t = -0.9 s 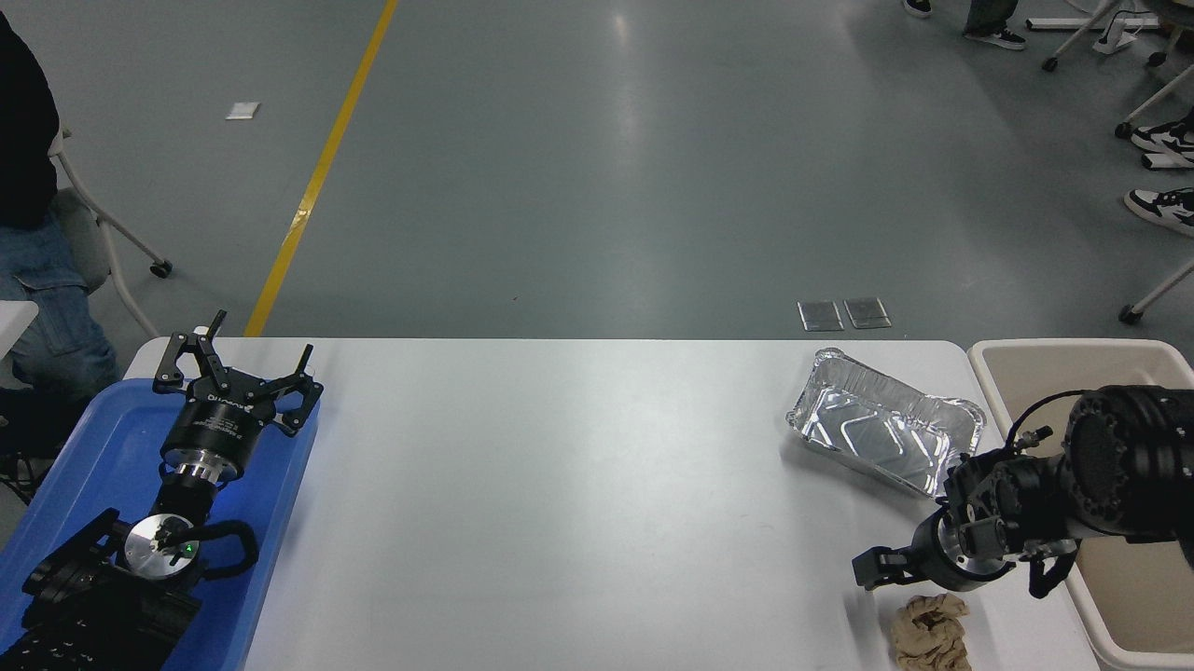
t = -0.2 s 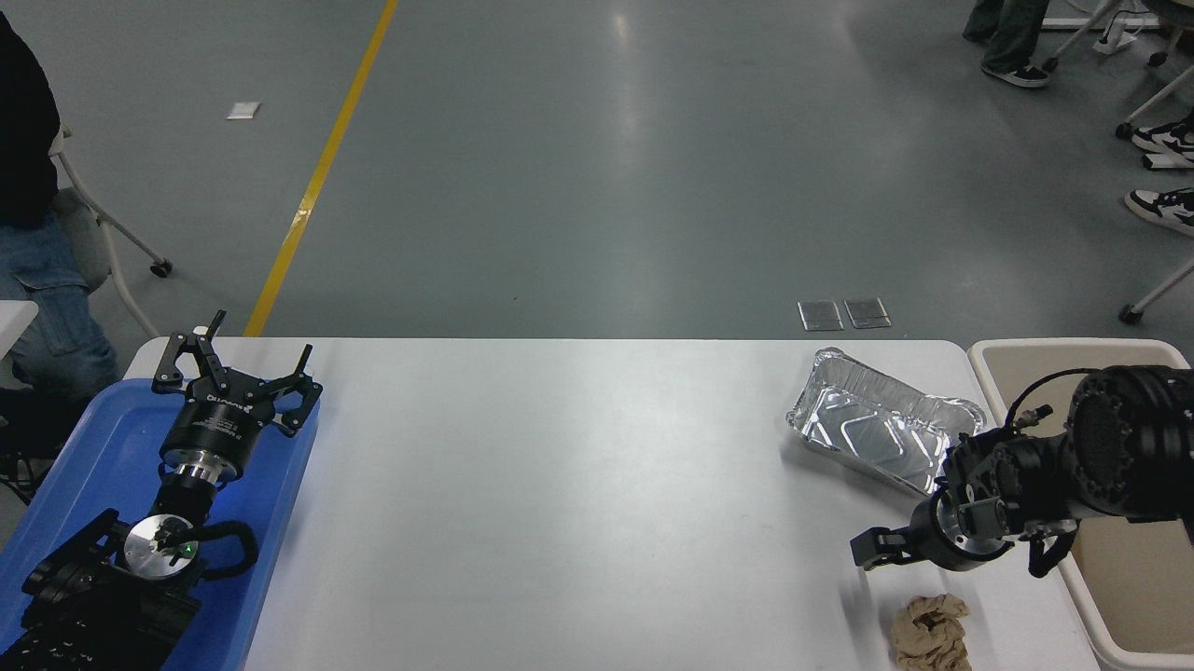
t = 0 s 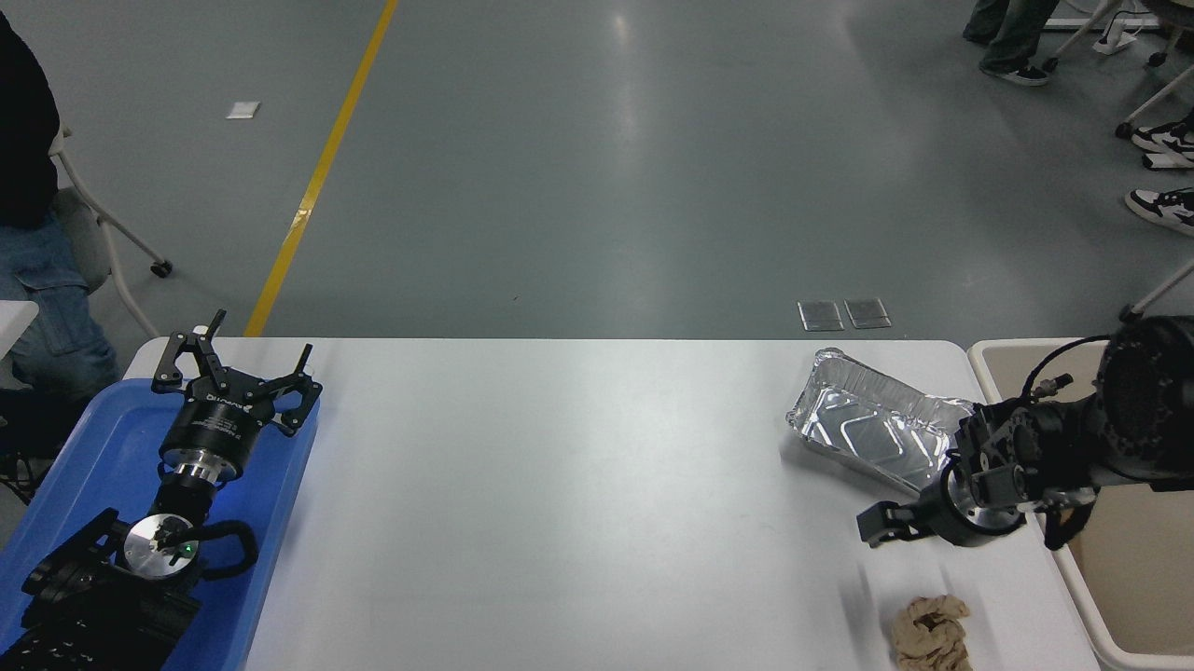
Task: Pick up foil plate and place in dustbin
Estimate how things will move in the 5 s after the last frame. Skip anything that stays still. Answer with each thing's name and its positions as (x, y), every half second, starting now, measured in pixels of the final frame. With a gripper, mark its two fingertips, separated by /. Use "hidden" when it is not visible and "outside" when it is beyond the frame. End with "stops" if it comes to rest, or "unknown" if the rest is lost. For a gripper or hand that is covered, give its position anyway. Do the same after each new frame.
foil tray: (884, 425) (884, 425) (884, 425) (884, 425) (884, 425) (884, 425) (884, 425) (890, 413) (922, 339) (992, 217) (1102, 166)
robot's right gripper: (881, 541)/(958, 538) (912, 433)/(1000, 437) (961, 328)/(1064, 333) (983, 280)/(1081, 283) (970, 370)/(1052, 374) (938, 429)/(1013, 444) (951, 458)/(976, 466) (962, 457)/(962, 457) (1010, 377)/(1010, 377) (1100, 219)/(1100, 219) outside

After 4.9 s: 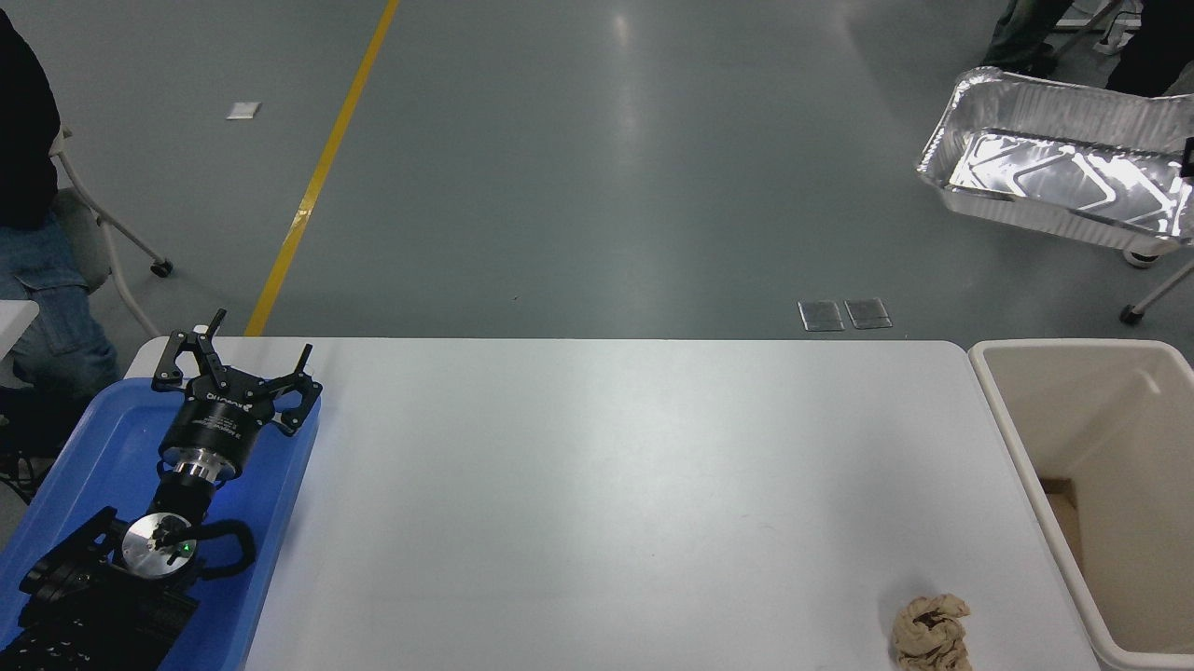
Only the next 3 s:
foil tray: (1080, 162) (1189, 182) (1182, 324) (1159, 457) (1084, 535) hidden hidden
robot's right gripper: outside outside outside outside outside (1146, 380)/outside (927, 315)/(1011, 329)

